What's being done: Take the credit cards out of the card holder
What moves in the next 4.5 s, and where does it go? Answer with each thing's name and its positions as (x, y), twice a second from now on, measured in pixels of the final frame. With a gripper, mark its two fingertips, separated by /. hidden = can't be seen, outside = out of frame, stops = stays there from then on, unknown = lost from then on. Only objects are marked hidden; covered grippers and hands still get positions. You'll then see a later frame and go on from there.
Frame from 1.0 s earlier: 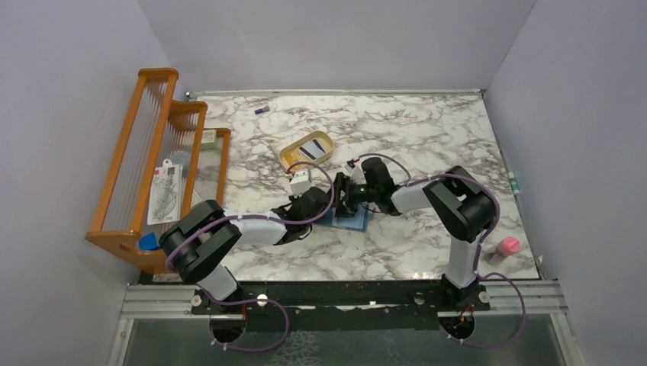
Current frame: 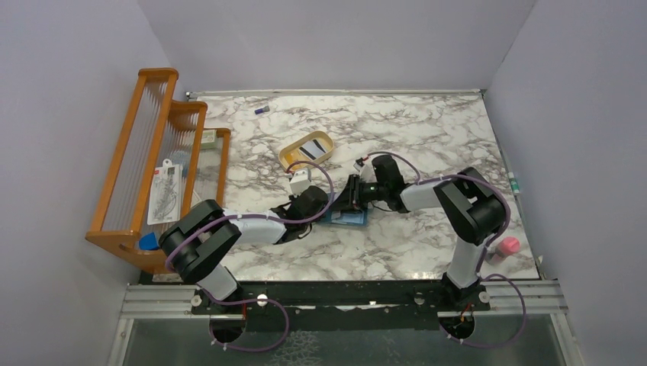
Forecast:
grey credit card with black stripe: (347, 214) (348, 205) (345, 175) (324, 128) (318, 131) (315, 146) stops
robot's left gripper: (319, 207)/(319, 207) (319, 207)/(319, 207) (310, 209)/(310, 209) (288, 208)/(308, 202) (281, 205)/(303, 199) (279, 205)/(302, 198) (279, 206)/(302, 199) (278, 204)/(302, 199) (277, 187)/(302, 184) (268, 162)/(296, 160)
robot's right gripper: (330, 208)/(332, 210) (342, 212)/(342, 212) (348, 182)/(349, 182) (321, 128)/(321, 128) (318, 135)/(319, 135) (316, 146)/(318, 145) (319, 152)/(320, 152) (315, 129)/(320, 126) (331, 159)/(349, 148) (350, 176)/(370, 169)

